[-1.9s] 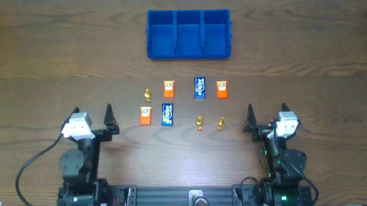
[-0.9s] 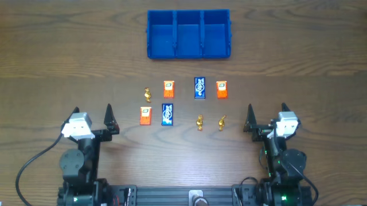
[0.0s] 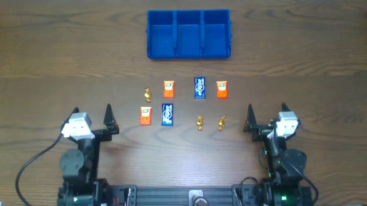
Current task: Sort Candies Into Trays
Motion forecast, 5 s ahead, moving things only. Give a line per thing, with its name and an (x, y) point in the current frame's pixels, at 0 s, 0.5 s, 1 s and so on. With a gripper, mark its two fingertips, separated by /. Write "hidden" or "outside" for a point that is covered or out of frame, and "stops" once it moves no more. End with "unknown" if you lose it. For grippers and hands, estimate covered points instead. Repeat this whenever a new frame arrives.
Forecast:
orange Tic Tac pack: (146, 116) (146, 116) (146, 116) (146, 116) (146, 116) (145, 115) (145, 113) (155, 33) (157, 33) (161, 42) hidden
robot's left gripper: (78, 107)/(109, 105) (92, 104)/(121, 106) (128, 114)/(153, 114) (129, 117)/(155, 115) (133, 112)/(156, 112) (139, 113)/(153, 113) (142, 110)/(151, 110) (149, 24)/(159, 23) (153, 27)/(163, 27) (149, 27)/(173, 27) (161, 68)/(185, 70)

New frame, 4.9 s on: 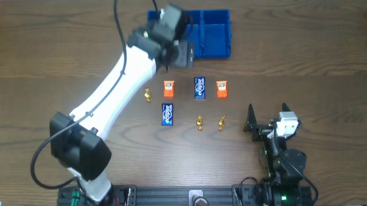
orange Tic Tac pack: (169, 89) (169, 89) (169, 89) (169, 88) hidden hidden (161, 43) stops
robot's left gripper: (163, 55)/(188, 57) (159, 90)/(180, 92) (163, 89)/(181, 90) (168, 89)/(176, 89) (153, 21)/(163, 20) (156, 33)/(165, 32) (156, 33)/(182, 32) (217, 78)/(243, 80) (215, 87)/(238, 88) (218, 89)/(235, 89) (220, 88)/(230, 88)

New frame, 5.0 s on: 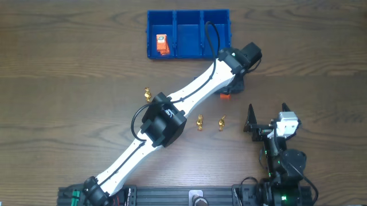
orange Tic Tac pack: (225, 90) (223, 90) (197, 46) (165, 32) (162, 41) (164, 45) stops
robot's left gripper: (220, 88)/(230, 88) (219, 89)/(228, 89) (201, 51)/(210, 50) (154, 24)/(164, 23) (156, 29)/(167, 29) (141, 16)/(165, 14) (66, 29)/(103, 27) (68, 86)/(105, 89) (90, 102)/(120, 106) stops

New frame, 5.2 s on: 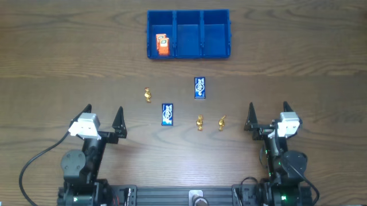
blue Eclipse gum pack: (167, 114) (167, 114) (167, 114) (167, 114) (168, 115) (168, 115) (171, 115) (187, 52) (190, 34) stops
robot's right gripper: (252, 103)/(283, 101) (244, 88)/(274, 87) (167, 89)/(195, 84) (153, 114)/(180, 113) (157, 114)/(183, 116) (162, 115)/(178, 115) (167, 116)/(175, 116) (182, 44)/(192, 44) (185, 30)/(194, 29) (186, 30)/(195, 29) (180, 31)/(198, 31)

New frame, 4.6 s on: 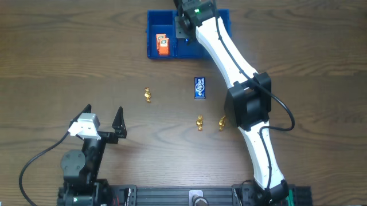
blue Eclipse gum pack: (190, 33) (189, 37) (188, 40) (188, 43) stops
blue Eclipse gum pack: (200, 88) (200, 88) (200, 88) (200, 88) (199, 88) (199, 89) (198, 74) (194, 38) (191, 32) (190, 36) (190, 43)
robot's right gripper: (186, 29)/(194, 29) (179, 32)/(200, 32) (192, 54)/(218, 54) (193, 87)/(216, 88) (193, 90)/(211, 91) (194, 91)/(205, 92) (198, 94)/(206, 94) (185, 20)/(196, 21) (185, 29)/(194, 29) (180, 29)/(197, 29) (155, 42)/(174, 40)

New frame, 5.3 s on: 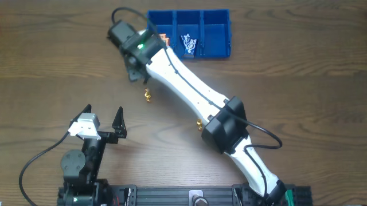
gold-wrapped candy: (148, 95) (148, 95) (148, 95) (148, 95) (150, 95) hidden hidden (214, 41) hidden (212, 39) (212, 39)
robot's right gripper: (138, 74)/(157, 70) (141, 94)/(156, 91) (143, 96)/(156, 94) (146, 95)/(151, 95) (148, 96)/(151, 95) (179, 47)/(183, 47) (216, 24)/(219, 24) (209, 27)/(225, 28) (204, 41)/(226, 42) (193, 118)/(212, 118) (194, 122)/(210, 123)

